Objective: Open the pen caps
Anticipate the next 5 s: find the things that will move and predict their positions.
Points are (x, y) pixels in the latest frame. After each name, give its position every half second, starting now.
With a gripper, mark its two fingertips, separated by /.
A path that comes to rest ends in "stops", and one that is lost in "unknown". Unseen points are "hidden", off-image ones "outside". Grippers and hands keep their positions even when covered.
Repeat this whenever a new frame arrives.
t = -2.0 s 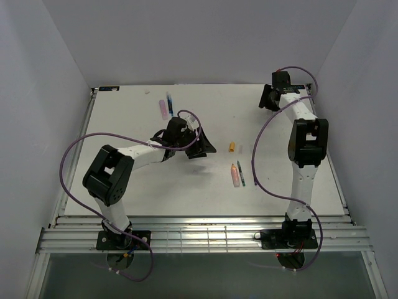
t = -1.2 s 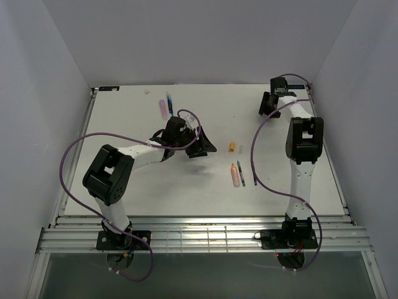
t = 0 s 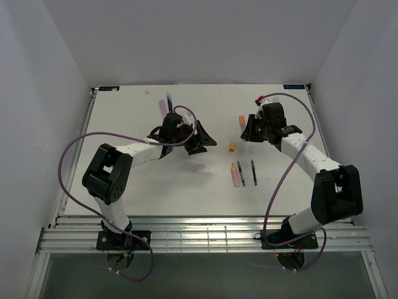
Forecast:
grey highlighter with orange tip: (243, 129) (233, 147) (228, 155) (225, 158) (224, 158) (222, 159) (221, 171) (224, 172) (226, 173) stops
orange cap: (241, 119) (230, 137) (224, 144) (221, 148) (221, 148) (219, 148) (216, 144) (213, 141) (218, 143) (221, 146) (227, 146)
robot's left gripper: (207, 150)/(216, 144) (213, 151)/(222, 144) (218, 150)/(227, 144) (222, 148)/(225, 146) (222, 147)/(225, 145) (221, 146)/(223, 144) (212, 133)/(214, 131) (215, 139)/(217, 137) (220, 142)/(223, 140) (221, 146)/(224, 144) (219, 145)/(227, 141)
robot's right gripper: (242, 136)/(245, 136) (233, 156)/(236, 155) (228, 162)/(231, 162) (225, 163)/(228, 163) (222, 163)/(226, 163) (218, 162)/(222, 162) (217, 189)/(221, 188) (221, 176)/(226, 175) (226, 177)/(230, 176) stops

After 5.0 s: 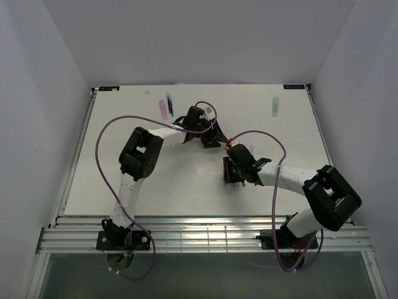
green highlighter: (275, 107) (275, 107) (275, 107) (275, 107) (275, 107) (275, 107) (270, 108) (245, 137) (225, 161) stops
green cap: (275, 100) (275, 100) (275, 100) hidden hidden hidden (267, 100) (243, 128) (221, 152) stops
robot's left gripper: (219, 145)/(227, 141) (210, 146)/(219, 142) (205, 143)/(214, 139) (200, 153)/(210, 149) (201, 154)/(211, 150) (202, 155)/(211, 151) (202, 155)/(212, 151) (205, 149)/(215, 144) (210, 149)/(219, 144) (214, 153)/(223, 149) (220, 148)/(223, 147)
robot's right gripper: (225, 178)/(230, 178) (226, 177)/(233, 176) (230, 130)/(239, 129) (270, 96)/(279, 99) (270, 111)/(282, 114) (273, 111)/(282, 113) (272, 112)/(274, 112) (230, 132)/(234, 132) (224, 168)/(228, 168) (223, 165)/(227, 165) (222, 164)/(225, 163)

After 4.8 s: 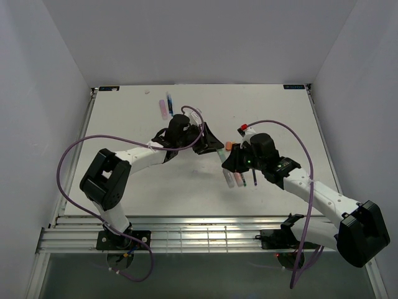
green highlighter: (223, 159) (223, 160) (223, 159) (222, 158) (219, 174) (219, 181) (219, 179) (221, 177) stops
green cap: (220, 151) (220, 151) (220, 150) (219, 149) (210, 139) (205, 134) (207, 140) (210, 144) (216, 146) (218, 146) hidden
robot's left gripper: (218, 149)/(224, 146) (221, 149)/(223, 148) (222, 152)/(224, 150) (219, 146)/(221, 144) (218, 147)/(220, 145) (202, 129)/(204, 127) (208, 143)/(211, 141) (210, 146)/(213, 144) (208, 147)/(216, 143) (204, 142)/(213, 138) (176, 118)/(186, 112)
robot's right gripper: (223, 165)/(226, 164) (221, 165)/(225, 164) (219, 165)/(223, 164) (217, 160)/(220, 160) (216, 163)/(220, 163) (218, 187)/(222, 187) (218, 182)/(222, 181) (220, 181)/(225, 180) (221, 178)/(225, 177) (217, 173)/(226, 171) (212, 157)/(222, 155)

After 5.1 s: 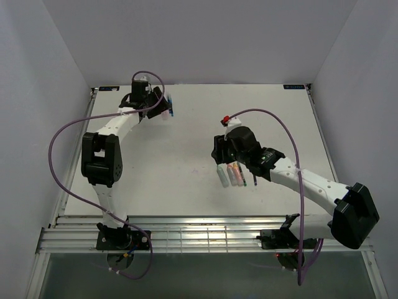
pink-purple highlighter: (163, 110) (163, 110) (163, 110) (163, 110) (162, 110) (159, 111) (160, 118) (183, 137) (192, 141) stops
pink-purple cap: hidden hidden hidden hidden hidden hidden hidden (185, 131) (192, 133) stops
robot's left gripper: (161, 112)/(171, 107) (157, 109)/(167, 105) (156, 110)/(166, 106) (156, 111)/(166, 108) (158, 111)/(162, 110) (156, 112)/(160, 110) (159, 123)/(163, 121) (183, 141)/(187, 139) (192, 143)/(195, 141) stops
robot's right gripper: (212, 154)/(222, 151) (215, 156)/(225, 153) (218, 156)/(227, 153) (219, 156)/(228, 154) (220, 156)/(229, 153) (220, 158)/(229, 156) (211, 160)/(220, 158) (193, 159)/(200, 158) (190, 155)/(196, 154) (191, 155)/(196, 154) (192, 150)/(193, 150)

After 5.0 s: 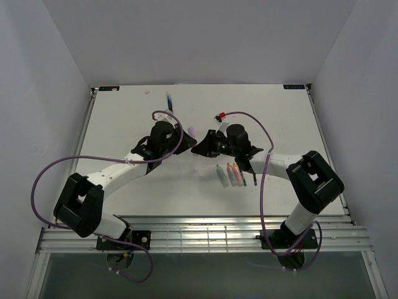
pink-purple highlighter: (193, 141) (195, 149) (196, 152) (196, 152) (195, 151) (198, 157) (207, 177) (211, 168) (216, 174) stops
pink-purple cap: (191, 131) (192, 138) (193, 141) (193, 141) (193, 140) (193, 136) (190, 127) (199, 139) (207, 144) (210, 145) (212, 145)
robot's left gripper: (193, 143)/(196, 141) (188, 142)/(199, 137) (191, 140)/(199, 137) (194, 139)/(198, 137) (193, 139)/(199, 137) (195, 139)/(199, 137) (189, 124)/(193, 123) (200, 142)/(203, 140) (209, 145)/(213, 143) (211, 145)/(215, 143) (210, 145)/(216, 142)
robot's right gripper: (192, 150)/(193, 150) (194, 159)/(195, 159) (196, 160)/(197, 160) (196, 159)/(197, 159) (194, 157)/(196, 157) (196, 160)/(197, 160) (206, 188)/(207, 188) (212, 176)/(214, 176) (217, 182)/(219, 182) stops

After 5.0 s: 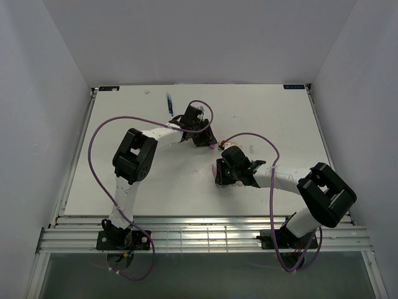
robot's left gripper: (210, 145)/(216, 142) (204, 144)/(213, 141) (193, 122)/(203, 118) (169, 101)/(178, 98) (163, 106)/(170, 103) (160, 101)/(166, 99) (163, 105)/(168, 104) (164, 105)/(169, 104) (164, 105)/(168, 104) (162, 105)/(166, 104) (161, 105)/(162, 105)
robot's right gripper: (216, 180)/(220, 180) (215, 179)/(221, 177) (211, 161)/(220, 158) (217, 153)/(226, 150) (218, 155)/(226, 153) (217, 154)/(225, 152) (218, 153)/(226, 151) stops

